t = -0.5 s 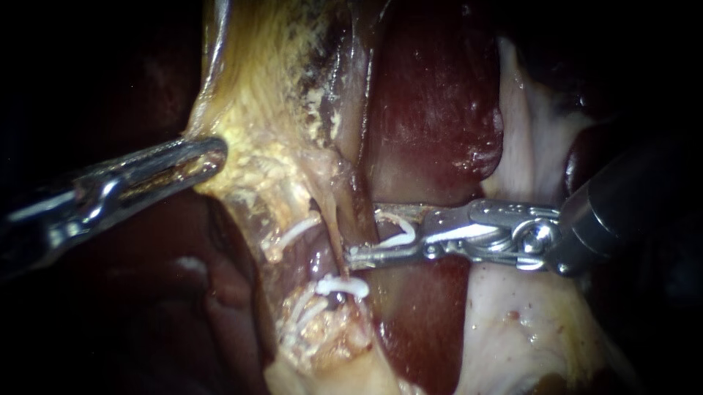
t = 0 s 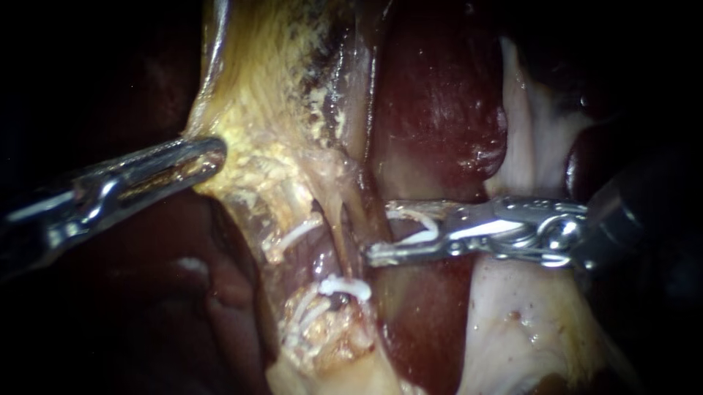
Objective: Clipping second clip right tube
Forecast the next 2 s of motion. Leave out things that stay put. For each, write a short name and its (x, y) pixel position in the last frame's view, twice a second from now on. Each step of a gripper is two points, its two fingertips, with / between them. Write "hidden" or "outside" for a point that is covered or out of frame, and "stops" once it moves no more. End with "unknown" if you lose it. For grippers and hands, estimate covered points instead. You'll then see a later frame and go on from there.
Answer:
white surgical clip: (403, 230) (410, 251) (380, 259) (355, 266) (333, 276)
right gripper: (366, 210)/(366, 257) (379, 229)/(370, 280) (355, 238)/(345, 286) (328, 248)/(320, 292) (306, 259)/(301, 303)

